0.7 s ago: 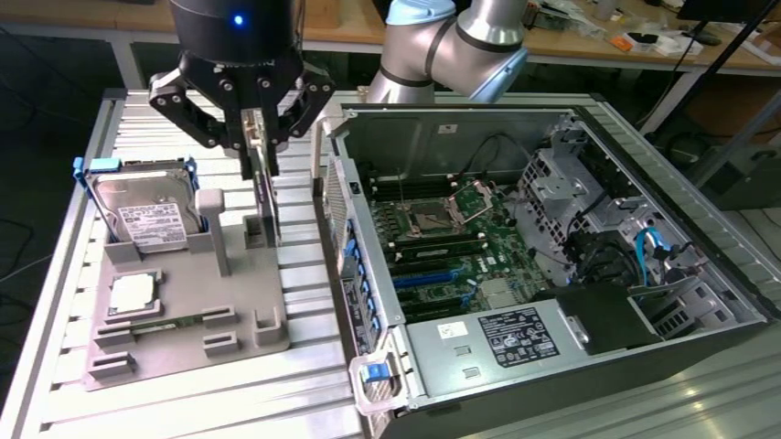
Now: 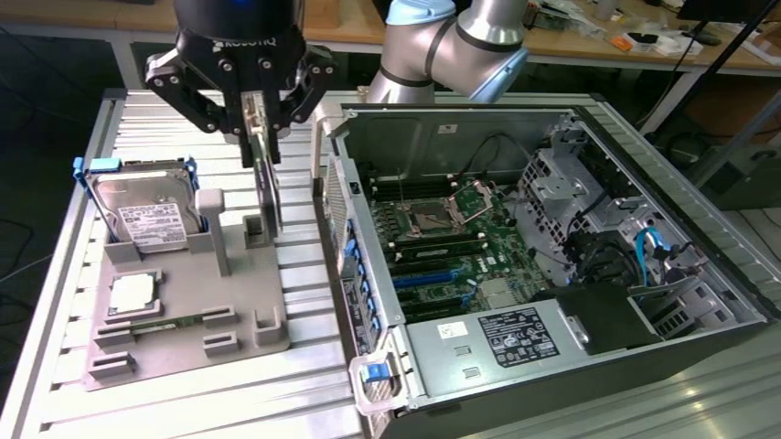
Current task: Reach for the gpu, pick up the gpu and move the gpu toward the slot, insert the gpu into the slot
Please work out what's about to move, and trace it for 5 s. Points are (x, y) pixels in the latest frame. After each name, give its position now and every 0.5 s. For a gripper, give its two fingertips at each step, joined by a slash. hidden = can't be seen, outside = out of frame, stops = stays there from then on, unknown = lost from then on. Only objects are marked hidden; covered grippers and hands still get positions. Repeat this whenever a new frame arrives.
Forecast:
graphics card: (264, 168) (264, 160) (268, 155) (277, 154) (285, 154) (295, 154) (309, 153) (329, 153) (347, 152) (355, 152) (363, 152)
gripper: (271, 156)/(252, 159) (272, 148)/(252, 151) (274, 142)/(253, 145) (284, 142)/(264, 145) (292, 141)/(272, 144) (302, 141)/(283, 143) (320, 140)/(301, 143) (337, 139)/(319, 142) (353, 138)/(335, 141) (361, 138)/(344, 140) (369, 138)/(351, 140)

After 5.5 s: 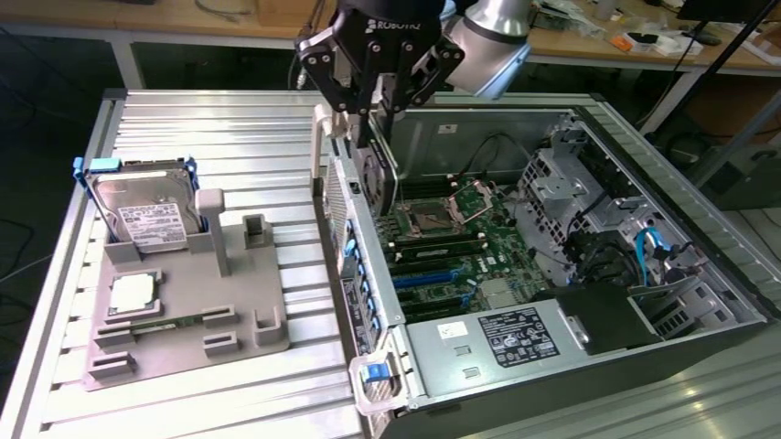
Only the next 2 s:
graphics card: (372, 151) (385, 151) (397, 150) (410, 149) (422, 149)
gripper: (380, 137)/(362, 139) (391, 137)/(374, 139) (404, 136)/(387, 138) (417, 136)/(401, 137) (430, 135)/(414, 137)

